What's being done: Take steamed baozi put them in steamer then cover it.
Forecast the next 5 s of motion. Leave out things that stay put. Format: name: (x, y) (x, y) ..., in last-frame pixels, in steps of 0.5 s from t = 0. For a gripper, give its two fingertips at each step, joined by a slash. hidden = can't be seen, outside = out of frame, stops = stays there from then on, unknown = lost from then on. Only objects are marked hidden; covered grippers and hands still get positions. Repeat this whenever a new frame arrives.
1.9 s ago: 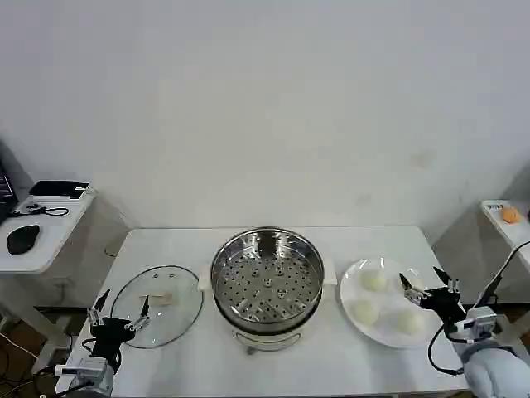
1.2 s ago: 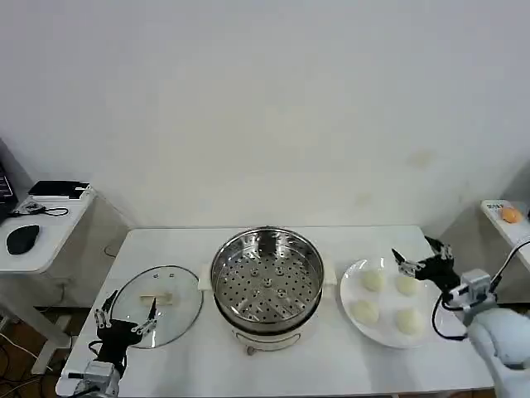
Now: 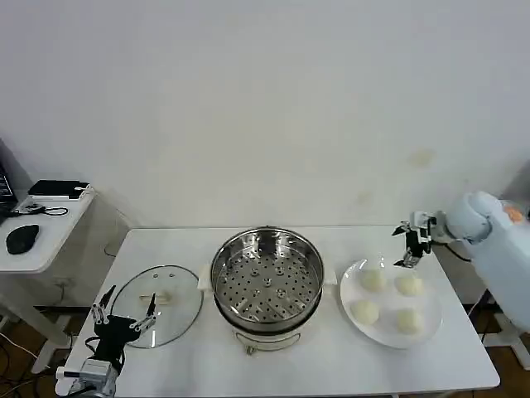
white baozi: (373, 279) (373, 279) (373, 279) (372, 279) (372, 277) (373, 266) (341, 227) (294, 224) (273, 230) (273, 238) (269, 247)
robot's left gripper: (120, 283)/(155, 291) (122, 284)/(156, 292) (121, 287)/(156, 294) (122, 288)/(156, 296) (123, 289)/(156, 296) (126, 287)/(159, 295) (121, 286)/(155, 293) (118, 287)/(152, 295) (115, 291)/(150, 299) stops
robot's right gripper: (389, 269)/(387, 244) (385, 286)/(381, 262) (379, 291)/(375, 268) (375, 292)/(372, 269) (374, 287)/(372, 272) (369, 266)/(367, 251) (323, 227)/(320, 211) (279, 232)/(270, 216) (281, 241)/(264, 232) (282, 245)/(265, 241) (274, 257)/(257, 254)

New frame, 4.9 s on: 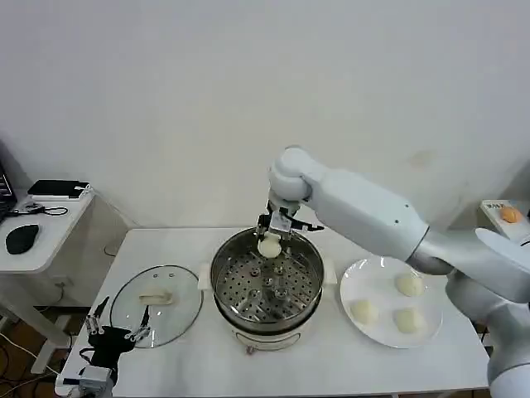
robot's left gripper: (115, 295)/(149, 302) (116, 296)/(150, 303) (117, 298)/(151, 305) (116, 297)/(150, 303) (121, 292)/(155, 299) (122, 295)/(156, 302) (122, 300)/(155, 307) (123, 303)/(156, 310) stops
robot's right gripper: (276, 255)/(259, 252) (271, 260)/(253, 256) (276, 256)/(250, 249) (280, 239)/(256, 220) (331, 228)/(320, 200) (368, 261)/(360, 234) (371, 295)/(364, 269) (375, 317)/(367, 292) (372, 323)/(363, 298) (370, 328)/(361, 303) (369, 326)/(362, 304)

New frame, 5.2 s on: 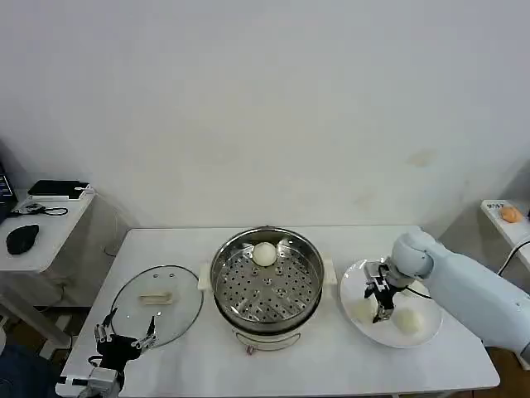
white baozi: (365, 311) (369, 289) (355, 246) (301, 229) (258, 255) (242, 274) (237, 282) stops
robot's left gripper: (122, 305)/(155, 312) (127, 300)/(159, 307) (126, 294)/(160, 301) (125, 287)/(160, 294) (122, 285)/(157, 292) (121, 285)/(156, 291) (122, 285)/(157, 292) (122, 285)/(157, 291) (127, 287)/(162, 294) (129, 291)/(164, 298) (128, 293)/(162, 300)
robot's right gripper: (370, 323)/(363, 301) (377, 298)/(370, 275) (349, 247)/(343, 223) (290, 248)/(282, 224) (256, 280)/(247, 258) (243, 290)/(234, 268) (239, 295)/(229, 269) (263, 277)/(251, 251) (344, 277)/(332, 250) (392, 316)/(381, 289) (411, 329)/(400, 302)

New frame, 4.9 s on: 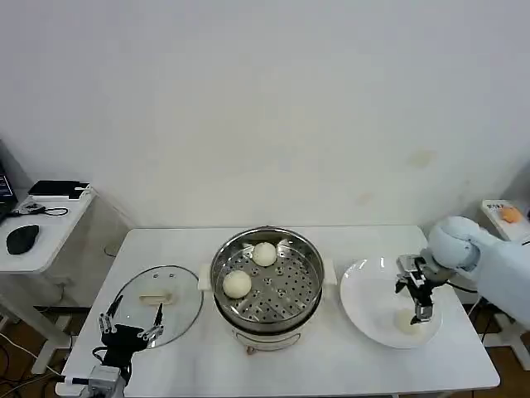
white baozi: (409, 321) (409, 321) (409, 321) (409, 321) (410, 317) (397, 301) (341, 275) (286, 249) (255, 259) (258, 285) (265, 298)
robot's left gripper: (128, 293)/(162, 300) (128, 294)/(162, 301) (127, 295)/(161, 302) (127, 296)/(161, 303) (129, 296)/(162, 303) (130, 293)/(164, 300) (128, 293)/(162, 299) (124, 292)/(158, 298) (120, 291)/(155, 296) stops
robot's right gripper: (408, 327)/(396, 300) (417, 333)/(406, 307) (415, 337)/(404, 311) (412, 337)/(401, 312) (416, 334)/(407, 312) (401, 310)/(394, 288) (350, 247)/(344, 225) (280, 247)/(267, 227) (260, 277)/(239, 263) (271, 300)/(247, 290) (279, 311)/(254, 303)

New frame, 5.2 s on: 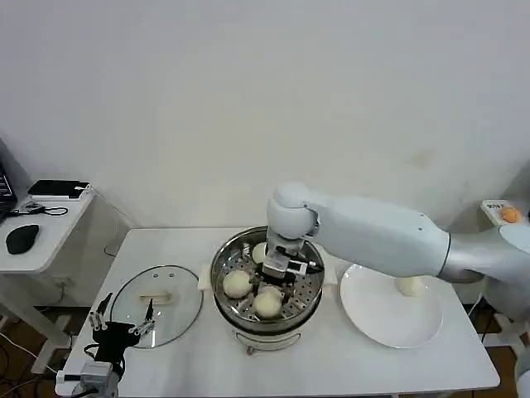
robot's left gripper: (117, 290)/(152, 295) (117, 291)/(152, 296) (120, 291)/(155, 296) (129, 285)/(163, 291) (134, 285)/(168, 291) (132, 287)/(165, 293) (131, 289)/(164, 294) stops
robot's right gripper: (281, 314)/(256, 305) (282, 316)/(252, 306) (283, 296)/(255, 282) (326, 258)/(310, 232) (389, 276)/(380, 250) (408, 288)/(399, 264) (410, 293)/(400, 269) (414, 298)/(404, 275) stops

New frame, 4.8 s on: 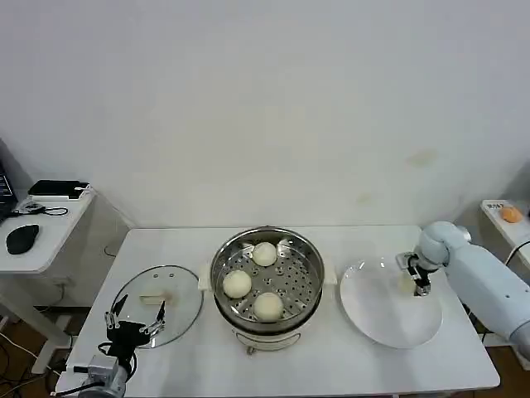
white baozi: (408, 284) (409, 278) (383, 245) (336, 248) (289, 251) (287, 265) (291, 271) stops
robot's left gripper: (132, 292)/(164, 298) (132, 291)/(164, 296) (130, 289)/(163, 294) (125, 281)/(159, 287) (124, 276)/(160, 281) (123, 275)/(159, 280) (123, 275)/(159, 281) (124, 276)/(160, 282) (127, 276)/(163, 280) (127, 281)/(163, 284) (127, 284)/(163, 287)
robot's right gripper: (412, 297)/(402, 277) (412, 290)/(403, 270) (378, 257)/(370, 236) (313, 239)/(304, 216) (282, 265)/(271, 242) (294, 284)/(282, 263) (297, 288)/(284, 264) (293, 281)/(281, 256) (266, 236)/(264, 207) (278, 187)/(293, 160) (331, 200)/(357, 185)

